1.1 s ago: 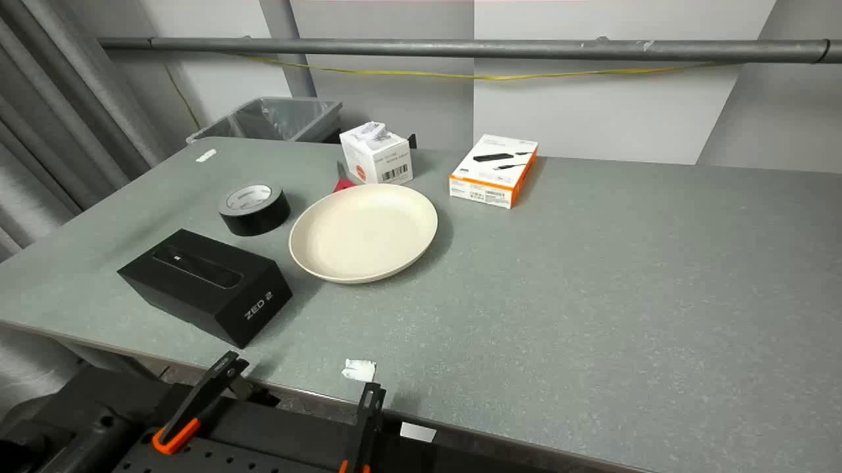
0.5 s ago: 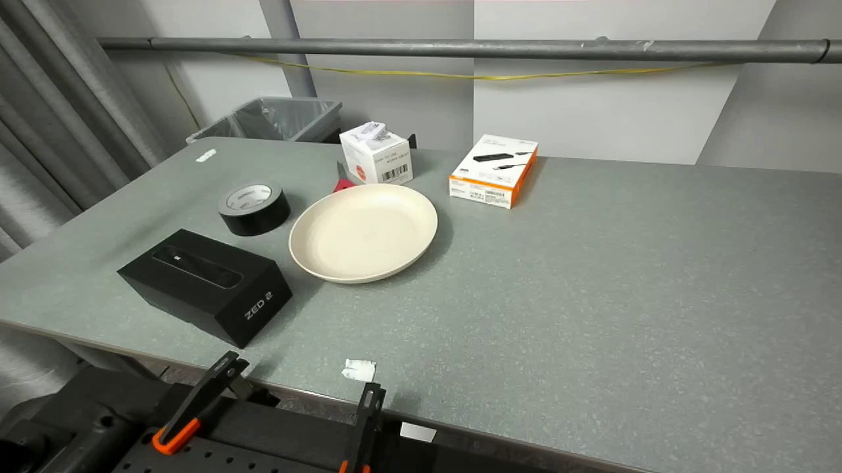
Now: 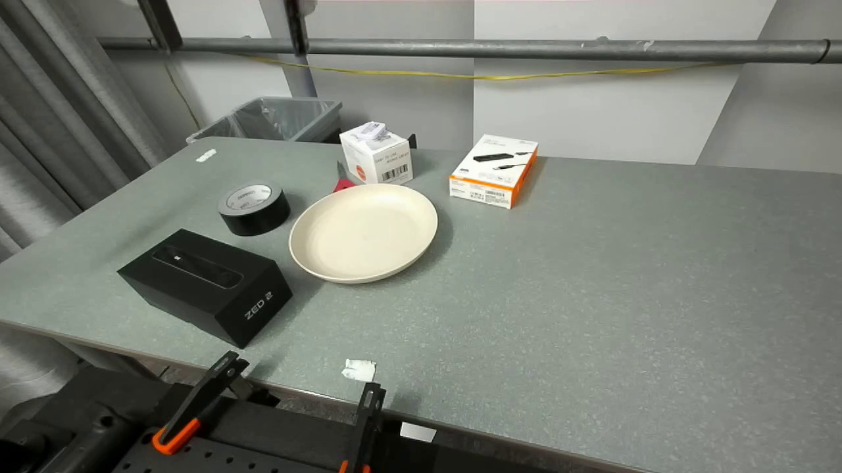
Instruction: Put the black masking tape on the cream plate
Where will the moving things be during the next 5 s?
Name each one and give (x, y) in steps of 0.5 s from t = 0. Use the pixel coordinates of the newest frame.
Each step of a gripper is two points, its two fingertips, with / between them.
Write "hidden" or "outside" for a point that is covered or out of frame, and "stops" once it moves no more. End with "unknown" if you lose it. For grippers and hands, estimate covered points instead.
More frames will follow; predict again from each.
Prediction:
black tape roll: (254, 209) (254, 209) (254, 209) (254, 209) (254, 209) (254, 209) (254, 209) (254, 209) (254, 209) (269, 188) (290, 159)
black two-finger gripper: (172, 51)/(301, 54) (166, 99)/(288, 96) (168, 124)/(279, 124) (215, 154)/(289, 151) (239, 164)/(297, 162) (239, 177)/(295, 171) (239, 189)/(292, 180) (248, 197)/(291, 189) (263, 202)/(292, 199) (282, 182)/(305, 180) (303, 152)/(323, 152)

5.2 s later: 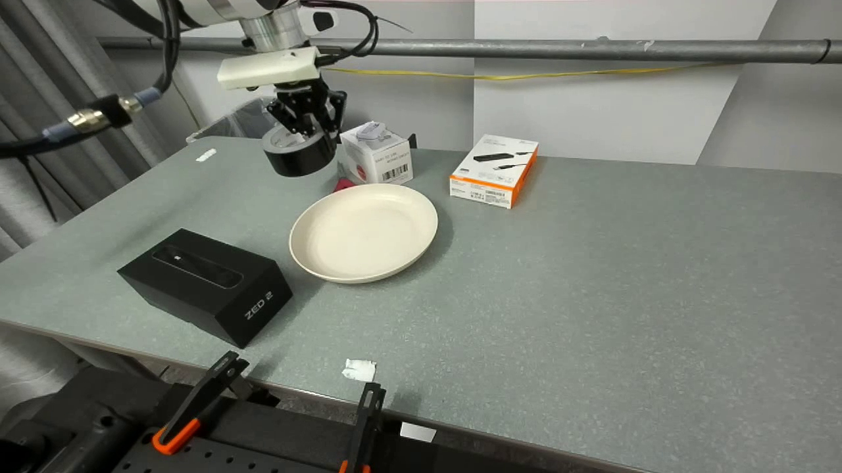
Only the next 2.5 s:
black tape roll: (299, 147) (330, 181) (362, 215) (366, 225) stops
black two-finger gripper: (312, 141)/(330, 141) (344, 174)/(362, 175) (376, 208)/(394, 210) (379, 219)/(405, 220) (368, 208)/(409, 208) (358, 196)/(409, 196)

